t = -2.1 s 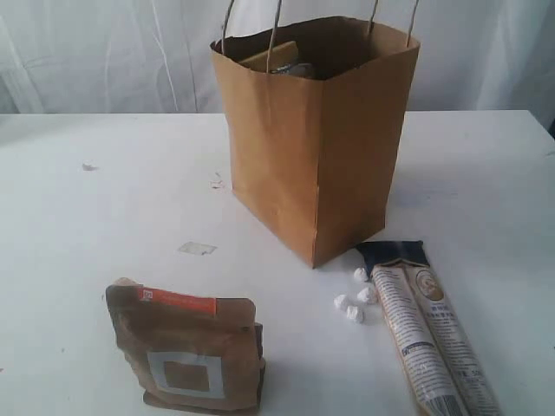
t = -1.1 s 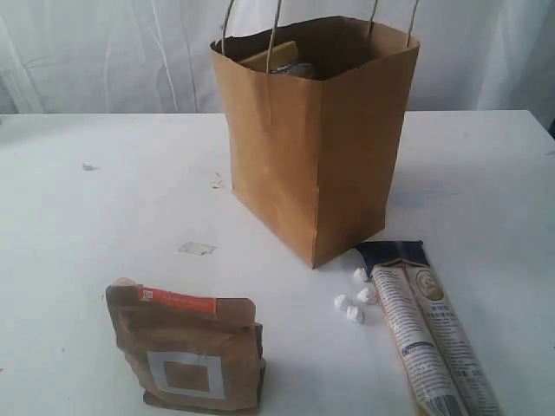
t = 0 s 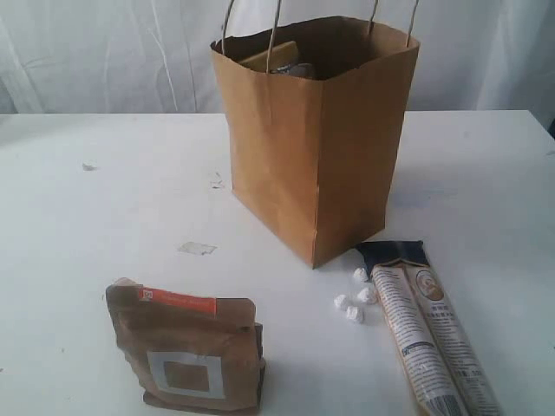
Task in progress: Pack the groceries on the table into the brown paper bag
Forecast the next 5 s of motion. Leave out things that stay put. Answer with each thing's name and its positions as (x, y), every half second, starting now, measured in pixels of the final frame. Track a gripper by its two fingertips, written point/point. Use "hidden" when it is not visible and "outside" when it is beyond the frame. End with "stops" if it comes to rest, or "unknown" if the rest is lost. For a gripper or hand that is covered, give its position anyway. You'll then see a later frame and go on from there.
robot's right gripper: outside outside outside outside outside outside outside outside outside outside (509, 328)/(509, 328)

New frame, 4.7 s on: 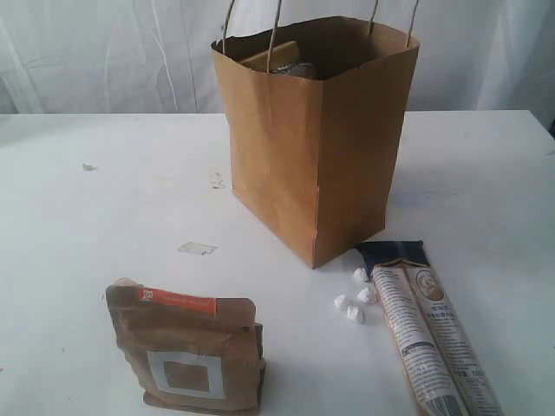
brown pouch with orange label: (187, 348) (187, 348) (187, 348) (186, 346) (184, 343) (175, 335) (203, 245) (340, 66) hidden hidden (343, 22)
robot's right gripper: outside (477, 351)/(477, 350) (232, 341)/(262, 230) (202, 367)/(232, 269) (206, 385)/(234, 299) (206, 374)/(230, 327) (208, 270)/(238, 220) (352, 202)/(391, 152) outside outside outside

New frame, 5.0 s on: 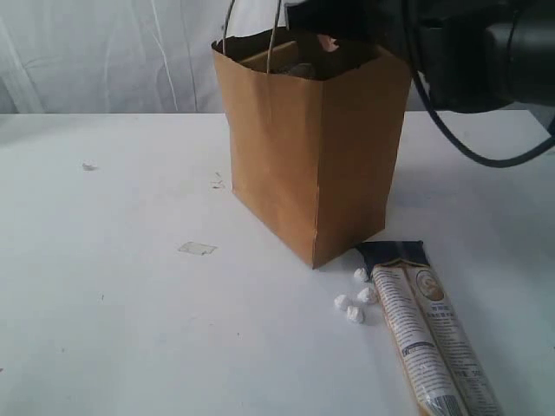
brown pouch with orange label: (343, 22) (347, 32) (351, 42) (356, 52) hidden (354, 80) stops
robot's right gripper: outside (366, 19)/(408, 12) (370, 35)/(412, 28) (371, 40)/(414, 31) (370, 38)/(421, 27) outside outside (442, 160)/(442, 160) (400, 373)/(400, 373) (344, 308)/(356, 295) (331, 316)/(346, 295)

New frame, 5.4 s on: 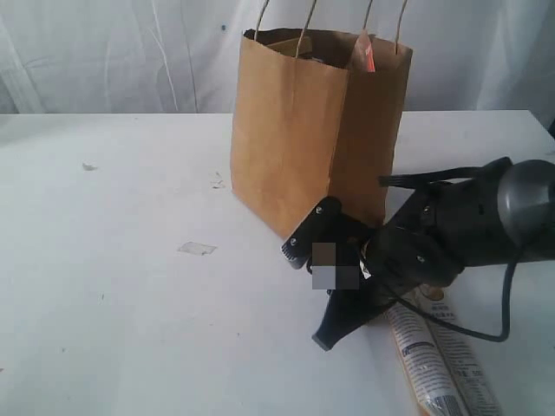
small white candy: hidden hidden (342, 302) hidden hidden hidden hidden hidden (271, 280) hidden (338, 10)
robot's right gripper: (339, 309)/(350, 295) (333, 255)/(334, 255) (316, 297)/(340, 277) (325, 295)/(351, 279) (333, 299)/(354, 290) (343, 300)/(349, 298) (337, 288)/(340, 287) (286, 310)/(288, 309) (279, 207)/(282, 206) outside (330, 35)/(332, 35)

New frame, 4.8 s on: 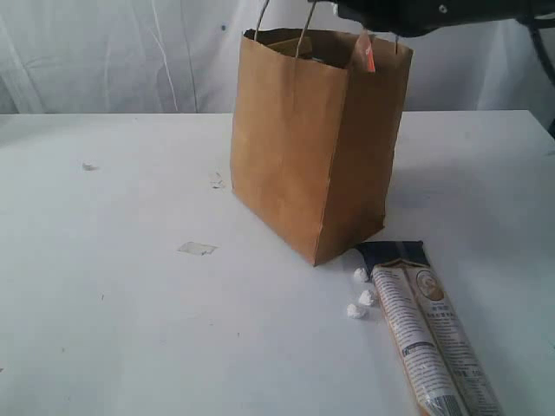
small white candy: (356, 310) (356, 310) (356, 310) (356, 310) (356, 310) (356, 310) hidden hidden hidden (179, 307) (166, 291)
robot's right gripper: (339, 9)/(342, 9) (329, 42)/(336, 42) (331, 70)/(355, 66) (421, 34)/(421, 34) (399, 228)/(399, 228) (374, 296)/(375, 295) (349, 302)/(371, 294) (346, 311)/(366, 301) (326, 310)/(335, 306) (176, 299)/(181, 298) (162, 283)/(167, 282)

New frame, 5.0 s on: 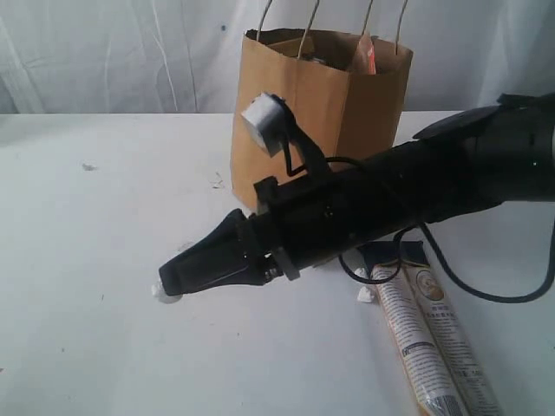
small white candy: (166, 291) (204, 176) (365, 50) hidden hidden hidden hidden hidden hidden hidden hidden
long spaghetti packet: (429, 335) (429, 335) (429, 335) (429, 335) (429, 335) (429, 335) (429, 335) (439, 334) (456, 333) (467, 332) (468, 332)
robot's right gripper: (162, 283)/(167, 282) (210, 131)/(214, 132) (369, 30)/(376, 32) (359, 30)/(366, 30) (350, 28)/(359, 27) outside (428, 98)/(431, 97) (389, 244)/(389, 244) (374, 305)/(374, 305) (429, 296)/(429, 296) (406, 237)/(407, 237)

